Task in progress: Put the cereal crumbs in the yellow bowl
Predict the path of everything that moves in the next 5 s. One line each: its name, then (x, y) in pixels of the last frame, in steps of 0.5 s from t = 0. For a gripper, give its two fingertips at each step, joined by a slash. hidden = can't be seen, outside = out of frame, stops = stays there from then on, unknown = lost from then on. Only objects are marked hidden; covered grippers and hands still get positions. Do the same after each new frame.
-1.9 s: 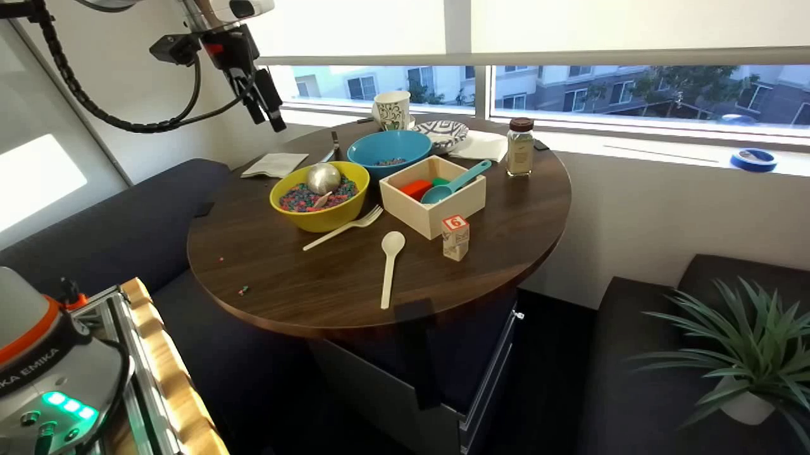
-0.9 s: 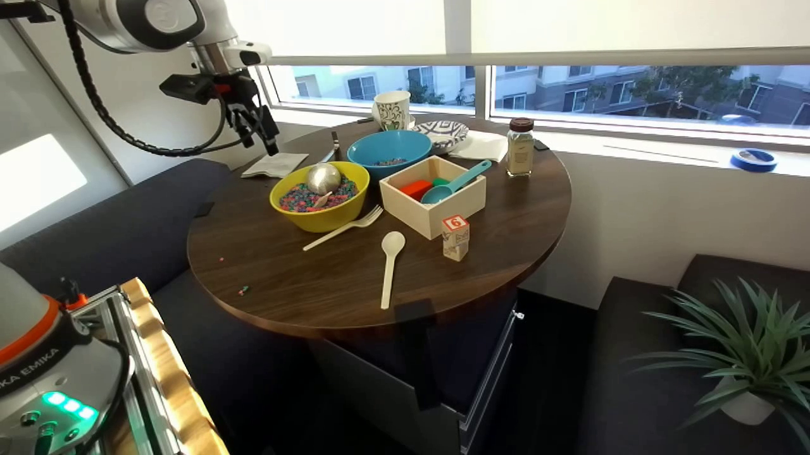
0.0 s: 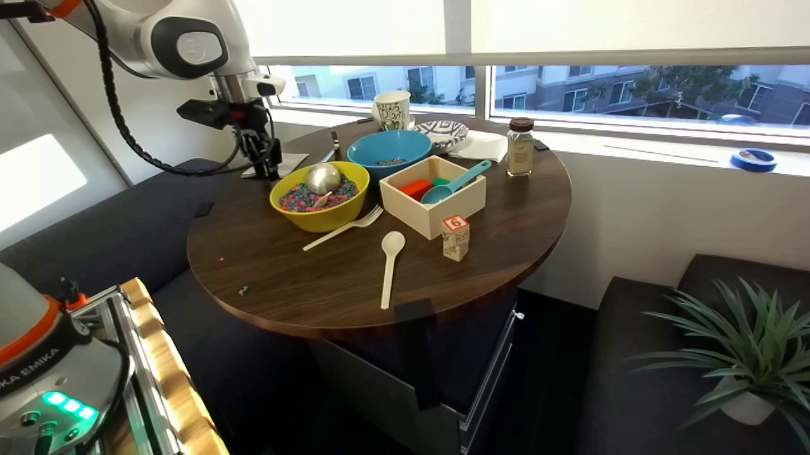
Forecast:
cereal crumb: (266, 190) (266, 190) (266, 190) (266, 190) (266, 185) (266, 166) (274, 152) (282, 153) (285, 159) (285, 167) (285, 167)
gripper: (275, 180)/(262, 175) (276, 181)/(262, 178) (272, 185)/(259, 182) (268, 185)/(264, 185) (268, 185)/(266, 185) (268, 164)/(266, 164) (274, 148)/(273, 148) (287, 153)/(287, 153) (291, 135)/(287, 137) (311, 140)/(296, 132) (316, 153)/(299, 141)

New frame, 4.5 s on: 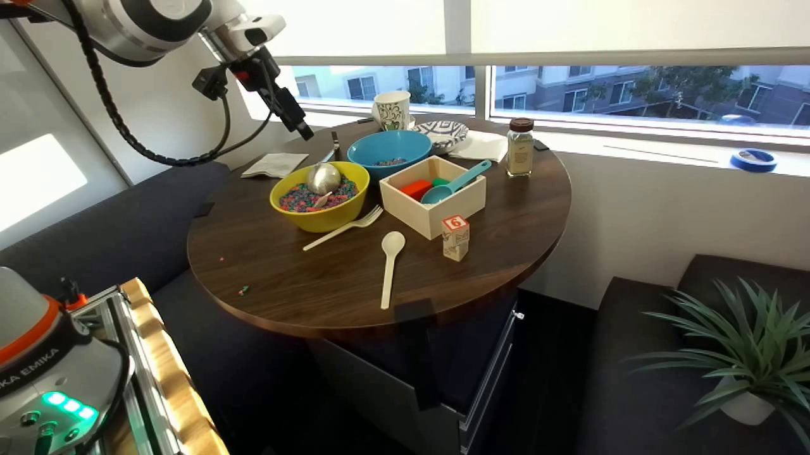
cereal crumb: hidden hidden hidden hidden hidden hidden hidden hidden (286, 148) (282, 160) (280, 166)
gripper: (310, 138)/(295, 131) (316, 152)/(299, 141) (313, 160)/(304, 153) (315, 170)/(309, 165) (317, 176)/(313, 171) (320, 176)/(317, 171) (321, 175)/(319, 174) (310, 164)/(309, 163) (282, 129)/(282, 129) (282, 145)/(284, 144) (272, 146)/(282, 145)

